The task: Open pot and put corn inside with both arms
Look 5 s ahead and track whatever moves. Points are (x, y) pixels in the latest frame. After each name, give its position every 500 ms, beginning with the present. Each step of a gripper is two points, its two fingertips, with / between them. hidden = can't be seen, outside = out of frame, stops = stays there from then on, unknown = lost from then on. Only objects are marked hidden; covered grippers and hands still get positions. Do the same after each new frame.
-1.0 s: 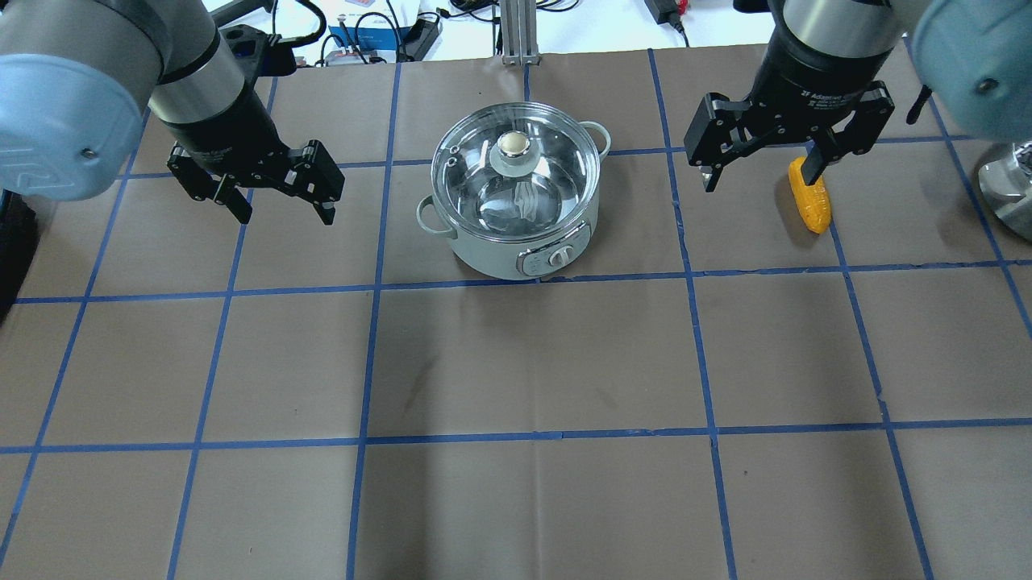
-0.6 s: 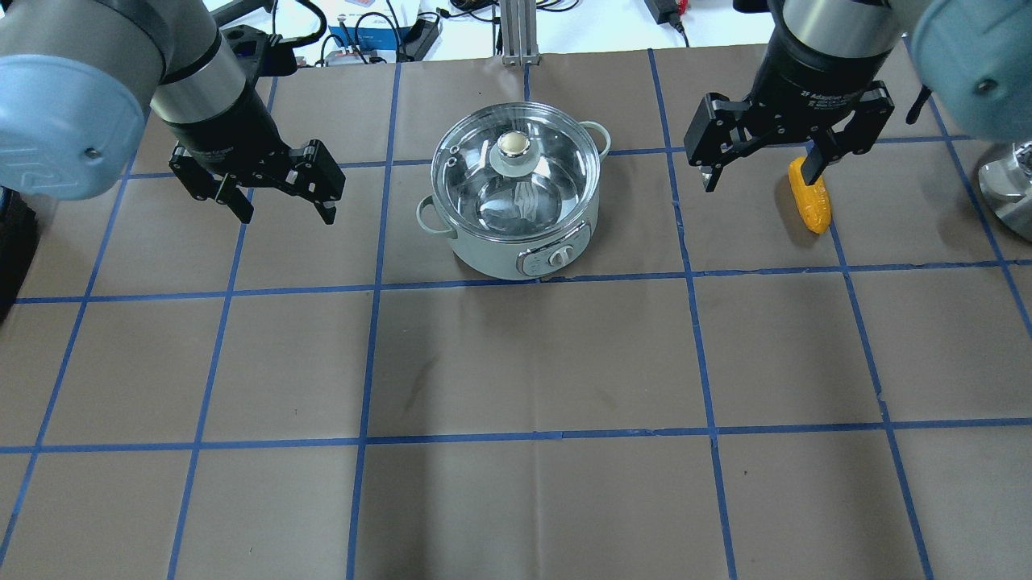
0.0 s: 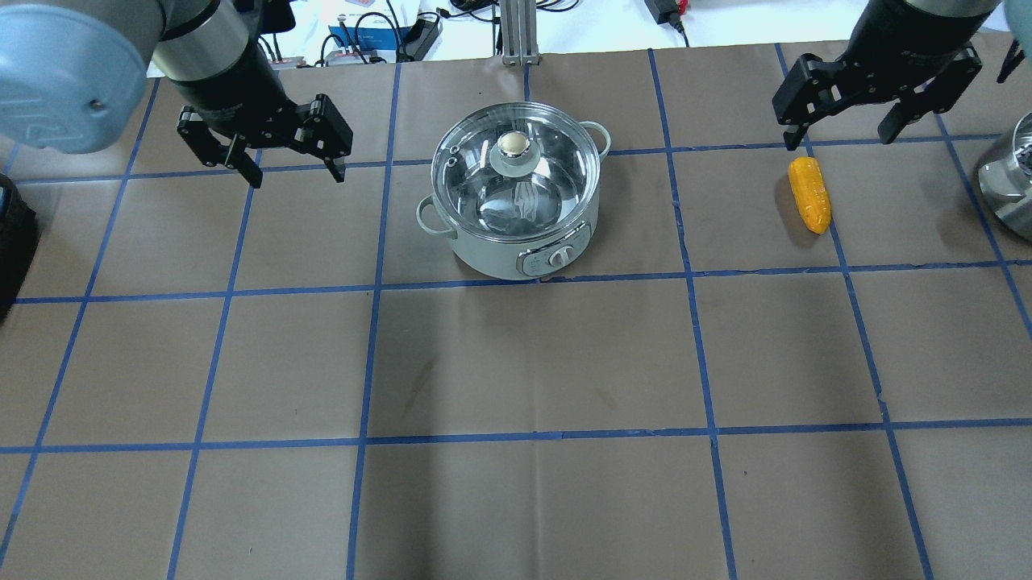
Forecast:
glass pot lid: (514, 169) (514, 169) (514, 169) (514, 169) (519, 168) (501, 147) (401, 147) (277, 155) (278, 178) (304, 220) (307, 223)
yellow corn cob: (810, 193) (810, 193) (810, 193) (810, 193) (811, 192) (830, 170) (718, 153) (567, 139) (533, 155) (515, 190) (514, 191)
robot's left gripper: (267, 181)/(342, 176) (410, 120)/(479, 111) (484, 142)/(547, 132) (488, 155)/(550, 147) (504, 152)/(537, 148) (466, 115)/(501, 110) (343, 95)/(378, 93) (256, 137)/(288, 138) (272, 184)/(300, 185) (285, 205)/(313, 206) (278, 202)/(318, 203)
robot's right gripper: (788, 144)/(876, 138) (811, 151)/(877, 146) (782, 185)/(834, 180) (783, 195)/(829, 190) (796, 193)/(818, 191) (821, 157)/(845, 156) (718, 113)/(744, 113) (550, 133)/(576, 135) (508, 158)/(532, 159) (504, 186)/(528, 186) (504, 191)/(527, 191)

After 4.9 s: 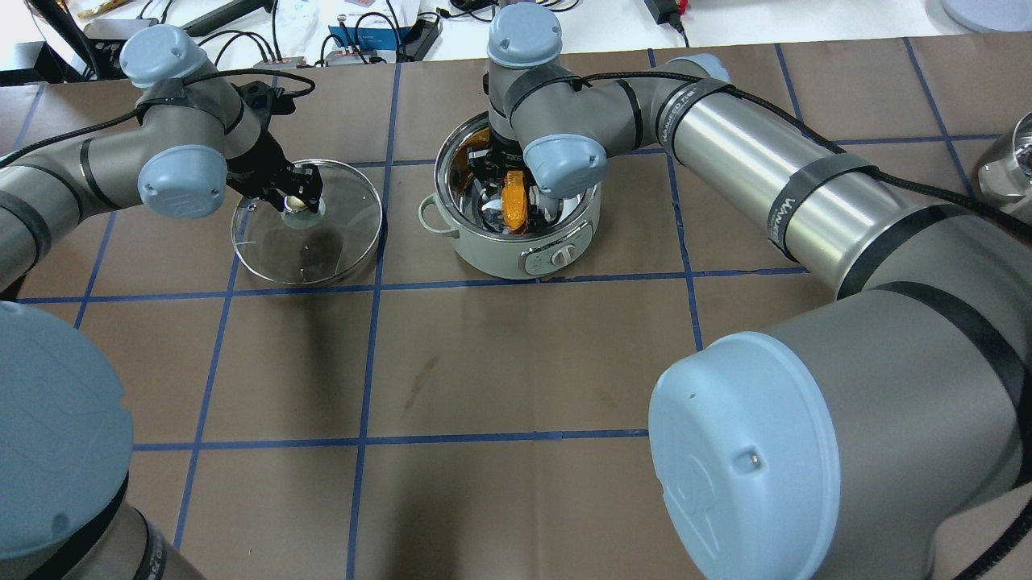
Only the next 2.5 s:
robot's left gripper: (281, 203)/(317, 204) (253, 190)/(308, 191) (221, 173)/(287, 173) (240, 173)/(310, 175) (253, 175)/(325, 177) (255, 185)/(329, 185)
robot's right gripper: (504, 191)/(527, 191) (493, 171)/(549, 169) (540, 137)/(610, 137) (691, 150)/(779, 151) (715, 180)/(804, 179) (715, 169)/(805, 165)

